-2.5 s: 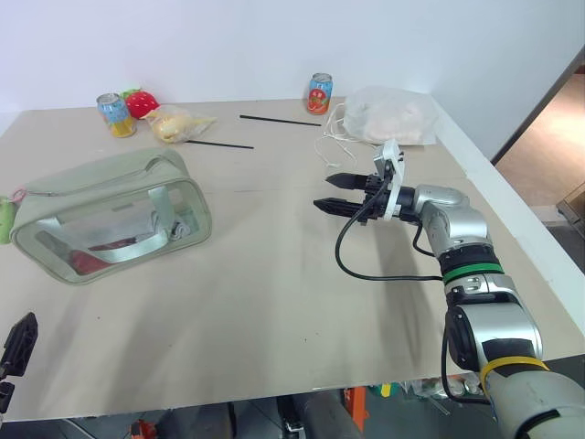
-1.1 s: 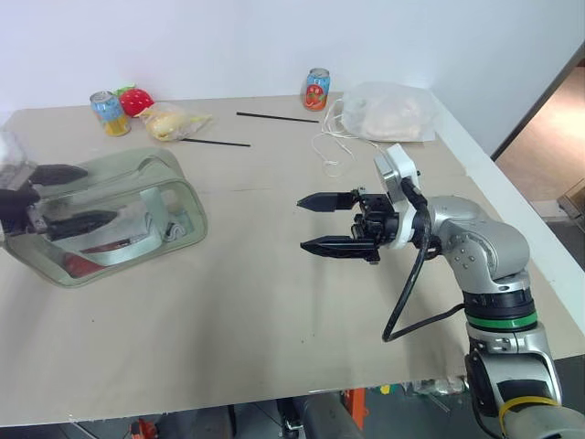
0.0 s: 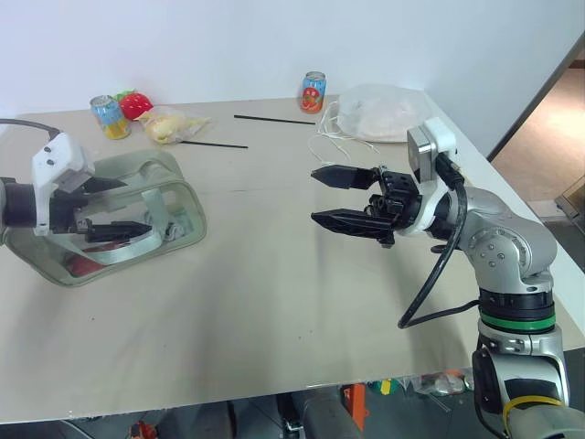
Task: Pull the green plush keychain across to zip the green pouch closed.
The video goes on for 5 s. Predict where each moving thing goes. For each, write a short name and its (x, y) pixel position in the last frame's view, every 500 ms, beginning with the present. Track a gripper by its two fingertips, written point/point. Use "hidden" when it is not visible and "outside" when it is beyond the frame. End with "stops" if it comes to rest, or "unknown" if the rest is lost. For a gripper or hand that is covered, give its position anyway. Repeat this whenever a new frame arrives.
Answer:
green zippered pouch: (106, 218) (109, 218) (145, 218) (230, 216) (257, 221) (249, 222) (243, 220) (244, 222) stops
green plush keychain: hidden hidden hidden (149, 175) (176, 168) hidden (166, 175) stops
left gripper: (128, 184)/(153, 228) (136, 205)/(145, 219) (173, 215)/(176, 218) (251, 216)/(255, 220) (280, 216)/(284, 237) (267, 168)/(273, 187) (169, 177)/(177, 193) (144, 181)/(149, 191) (119, 185)/(121, 188) (152, 182)/(156, 187) (165, 188)/(169, 192)
right gripper: (310, 174)/(311, 216) (307, 176)/(307, 218) (315, 170)/(313, 212) (335, 153)/(331, 197) (337, 161)/(334, 205) (336, 163)/(335, 208) (328, 195)/(325, 241) (317, 214)/(314, 240) (306, 234)/(303, 238) stops

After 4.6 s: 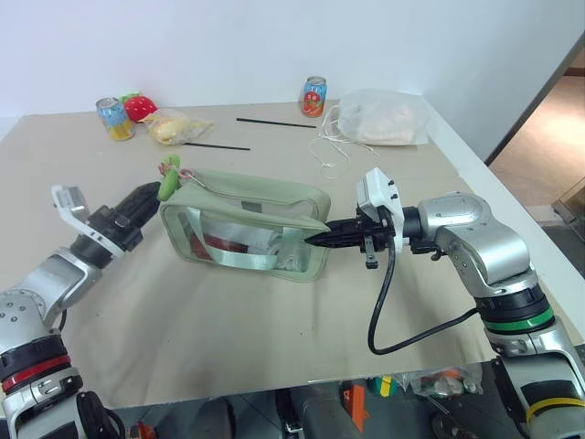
green plush keychain: (169, 178) (172, 174) (177, 171) (176, 172) (176, 175) (175, 171) (216, 154) (222, 168) (221, 170) stops
left gripper: (158, 182)/(163, 187) (164, 185)/(167, 189) (158, 175)/(163, 181) (162, 174)/(169, 185) (168, 171)/(179, 187) (168, 172)/(175, 181) (207, 149)/(209, 155) (187, 145)/(188, 174) (162, 212)/(164, 215) (165, 218)/(182, 224) (181, 219)/(184, 222)

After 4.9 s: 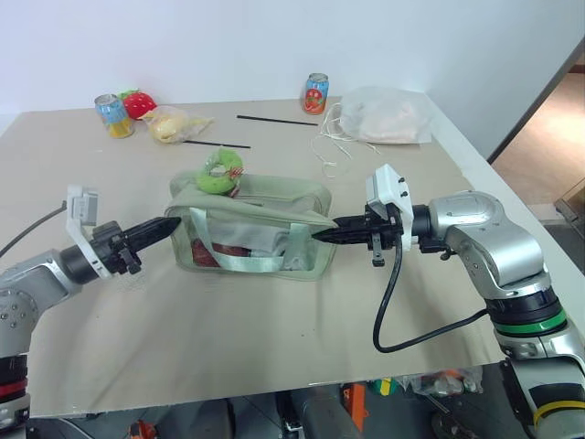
green zippered pouch: (250, 225) (261, 229) (269, 232) (265, 235) (264, 236) (263, 235) (262, 234) (265, 233) (272, 233) (281, 227) (279, 225)
green plush keychain: (220, 172) (229, 179) (236, 184) (232, 186) (232, 189) (231, 189) (231, 187) (253, 181) (321, 182) stops
left gripper: (179, 217)/(182, 219) (189, 229)/(192, 231) (201, 233)/(204, 236) (204, 239)/(207, 241) (208, 243)/(211, 245) (206, 243)/(208, 246) (203, 242)/(206, 245) (206, 242)/(208, 245) (209, 249)/(212, 252) (208, 229)/(211, 231) (204, 223)/(207, 226)
right gripper: (314, 233)/(311, 236) (324, 232)/(320, 235) (375, 171)/(368, 209) (326, 146)/(314, 182) (267, 159)/(253, 192) (243, 164)/(228, 191) (243, 166)/(231, 179) (267, 161)/(256, 174) (339, 162)/(325, 177) stops

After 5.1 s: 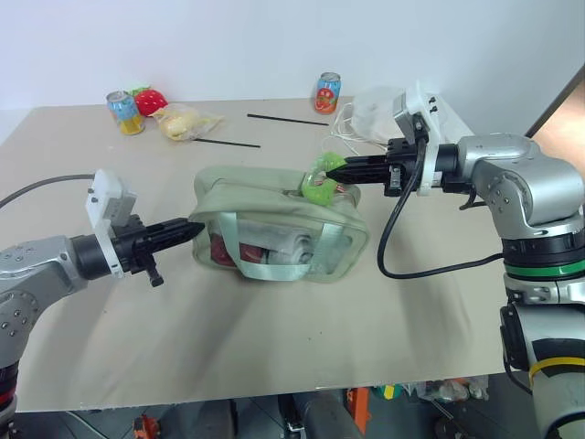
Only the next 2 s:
green zippered pouch: (279, 224) (270, 222) (252, 220) (255, 227) (252, 227)
green plush keychain: (323, 179) (321, 183) (349, 185) (357, 250) (346, 238)
left gripper: (203, 222)/(206, 225) (194, 216)/(197, 219) (177, 213)/(180, 216) (179, 225)/(182, 228) (178, 224)/(181, 226)
right gripper: (338, 160)/(325, 174) (336, 165)/(324, 178) (363, 170)/(352, 183) (362, 241)/(359, 248) (351, 227)/(346, 237)

